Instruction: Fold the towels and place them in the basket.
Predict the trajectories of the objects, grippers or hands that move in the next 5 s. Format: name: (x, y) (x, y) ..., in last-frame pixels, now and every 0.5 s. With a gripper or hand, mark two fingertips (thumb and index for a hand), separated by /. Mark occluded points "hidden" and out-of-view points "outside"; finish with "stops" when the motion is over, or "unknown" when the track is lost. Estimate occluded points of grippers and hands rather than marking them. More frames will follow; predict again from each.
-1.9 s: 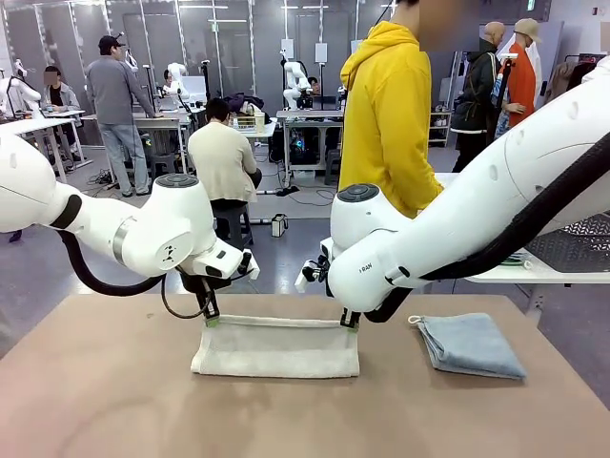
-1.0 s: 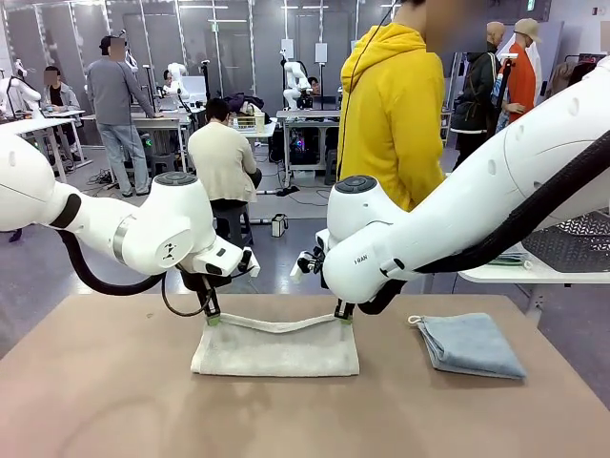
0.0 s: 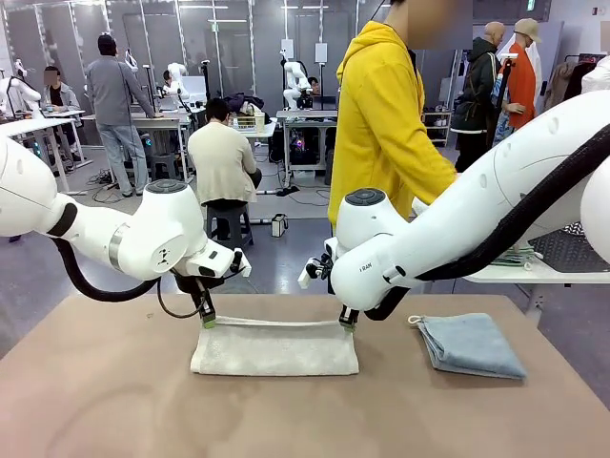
dark plastic basket: (573, 235) (573, 235) (573, 235) (573, 235) (573, 235) (571, 233) (561, 225) hidden hidden hidden hidden
green folded towels: (501, 252) (501, 252) (501, 252) (501, 252) (501, 252) hidden hidden hidden hidden (480, 140) hidden
hand on the right: outside outside (422, 198)/(432, 198) (438, 198)/(449, 197) (465, 181)/(474, 181) outside outside (457, 179)/(465, 179) outside (431, 181)/(440, 180) (426, 183)/(434, 186)
robot's left gripper: (212, 329)/(205, 310) (215, 324)/(206, 303) (218, 327)/(205, 303) (219, 327)/(206, 303) (210, 318)/(185, 302) (160, 346)/(129, 330) (144, 356)/(112, 341) stops
robot's right gripper: (356, 314)/(348, 333) (354, 307)/(344, 331) (359, 304)/(347, 332) (359, 302)/(346, 331) (371, 295)/(346, 318) (381, 323)/(343, 335) (381, 329)/(341, 338) (378, 337)/(338, 340) (373, 343)/(334, 341) (357, 350)/(343, 349) (349, 348)/(348, 348)

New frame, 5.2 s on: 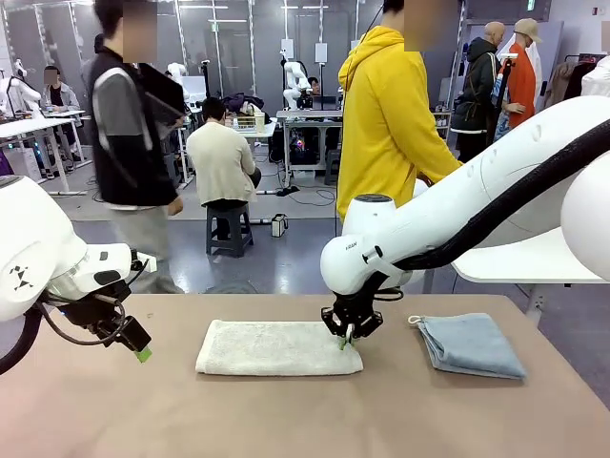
white towel: (279, 348) (294, 347) (309, 345) (324, 343) (308, 345) (297, 347) (292, 348) stops
robot's right gripper: (351, 348)/(343, 347) (348, 346)/(346, 346) (374, 326)/(372, 326) (376, 305)/(374, 305) (331, 306)/(328, 307) (300, 315)/(298, 315) (277, 327)/(275, 327) (282, 331)/(256, 330) (282, 326)/(248, 323) (291, 321)/(250, 316) (288, 321)/(248, 316)

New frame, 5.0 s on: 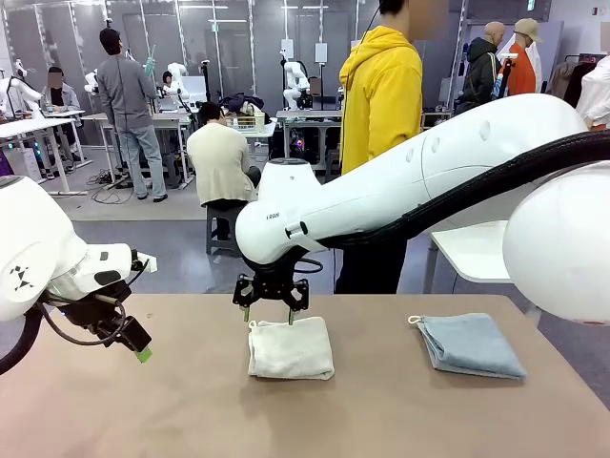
hand on the left: outside (411, 244)/(401, 247) (402, 239)/(392, 243) (393, 240)/(382, 244) (370, 250)/(359, 254) outside outside (311, 257)/(304, 260) (294, 262)/(288, 265) (276, 266)/(271, 270) (259, 270)/(254, 275)
hand on the right: outside outside outside outside outside (391, 239)/(395, 244) outside outside outside outside (356, 267)/(362, 273)
robot's right gripper: (288, 321)/(248, 316) (293, 317)/(253, 311) (314, 310)/(274, 300) (308, 310)/(269, 301) (309, 310)/(269, 301) (309, 310)/(269, 301) (336, 290)/(299, 274) (353, 323)/(322, 299) (345, 348)/(318, 320) (337, 352)/(312, 323) (329, 353)/(305, 325)

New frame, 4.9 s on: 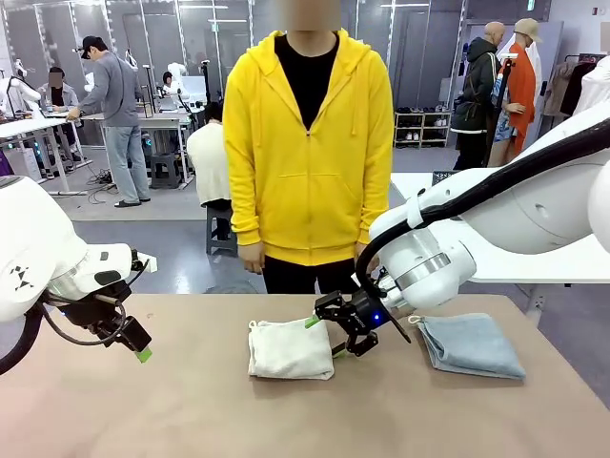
white towel: (291, 349) (291, 349) (283, 347) (279, 347) (278, 347) (291, 339) (338, 326) (384, 313) (415, 303) (438, 300) (449, 315)
hand on the left: (262, 269)/(257, 274) (246, 272)/(242, 278) (258, 277)/(254, 282) (269, 278)/(264, 283) (274, 280)/(269, 285) (281, 279)/(276, 284) (289, 281)/(283, 286) (296, 283)/(290, 289) (297, 288)/(292, 293) (288, 289)/(282, 295) (281, 291)/(276, 297)
hand on the right: (357, 266)/(363, 273) (351, 268)/(357, 276) (358, 275)/(363, 281) outside outside outside outside outside outside (389, 289)/(395, 295) (382, 291)/(387, 297)
robot's right gripper: (331, 353)/(307, 325) (312, 346)/(302, 333) (310, 347)/(300, 336) (303, 343)/(302, 341) (303, 343)/(302, 342) (313, 324)/(311, 323) (352, 302)/(350, 301) (396, 288)/(394, 287) (419, 278)/(418, 277) (443, 275)/(442, 274) (463, 294)/(461, 292)

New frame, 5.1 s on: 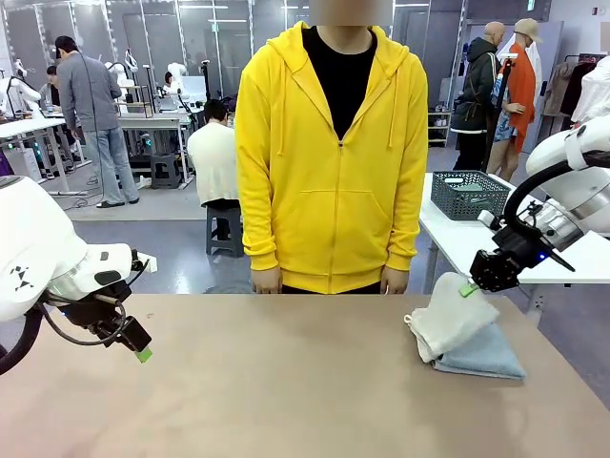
white towel: (451, 319) (462, 330) (464, 333) (465, 333) (465, 334) (465, 334) (465, 334) (463, 333) (461, 311) (459, 255) (456, 200)
blue towel: (470, 345) (470, 345) (470, 345) (470, 345) (470, 345) (470, 345) (470, 345) (469, 344) (467, 321) (462, 263) (457, 206)
hand on the left: (280, 291)/(275, 297) (288, 291)/(283, 297) (292, 291)/(287, 297) (290, 291)/(285, 296) (289, 290)/(284, 296) (288, 289)/(283, 295) (288, 287)/(282, 292) (289, 282)/(283, 287) (296, 281)/(290, 287) (311, 288)/(305, 295) (327, 295)/(320, 303)
hand on the right: (382, 291)/(388, 297) (391, 290)/(396, 296) (394, 290)/(399, 296) (394, 290)/(399, 295) (394, 289)/(399, 294) (416, 291)/(424, 297) (472, 296)/(484, 305) (476, 310)/(495, 315) (467, 298)/(485, 300) (456, 243)/(464, 246) (446, 188)/(444, 192)
robot's left gripper: (145, 358)/(114, 342) (145, 358)/(114, 342) (145, 358)/(114, 342) (145, 358)/(114, 342) (145, 358)/(114, 342) (145, 358)/(114, 342) (145, 358)/(114, 342) (145, 358)/(114, 342) (145, 358)/(114, 342) (145, 355)/(113, 340) (111, 290)/(88, 284)
robot's right gripper: (467, 297)/(466, 296) (488, 320)/(486, 320) (502, 333)/(479, 325) (513, 323)/(484, 315) (518, 314)/(482, 306) (518, 314)/(483, 306) (518, 314)/(483, 306) (518, 314)/(483, 306) (518, 314)/(483, 306) (519, 304)/(485, 297) (537, 249)/(508, 239)

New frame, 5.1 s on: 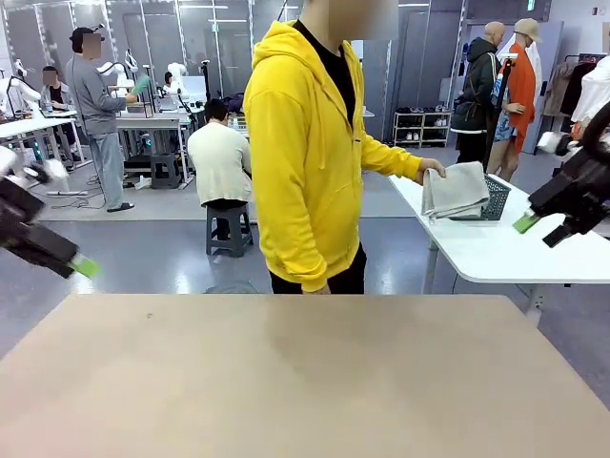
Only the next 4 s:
white towel: (456, 189) (461, 188) (466, 187) stops
blue towel: (456, 195) (461, 196) (466, 198) stops
hand on the left: (330, 297)/(323, 304) (355, 285)/(346, 290) (380, 273)/(369, 276) (399, 267)/(387, 269) (409, 268)/(397, 270) (401, 270)/(395, 281) (400, 270)/(394, 280) (397, 252)/(391, 262) (397, 249)/(391, 258)
hand on the right: (444, 177)/(439, 181) (451, 172)/(453, 171) (459, 167)/(466, 161) (463, 164)/(474, 155) outside outside outside outside outside
robot's left gripper: (94, 275)/(75, 274) (11, 237)/(8, 260) outside outside stops
robot's right gripper: (543, 245)/(516, 231) (578, 240)/(568, 205) (603, 265)/(602, 221) (598, 278)/(598, 232) stops

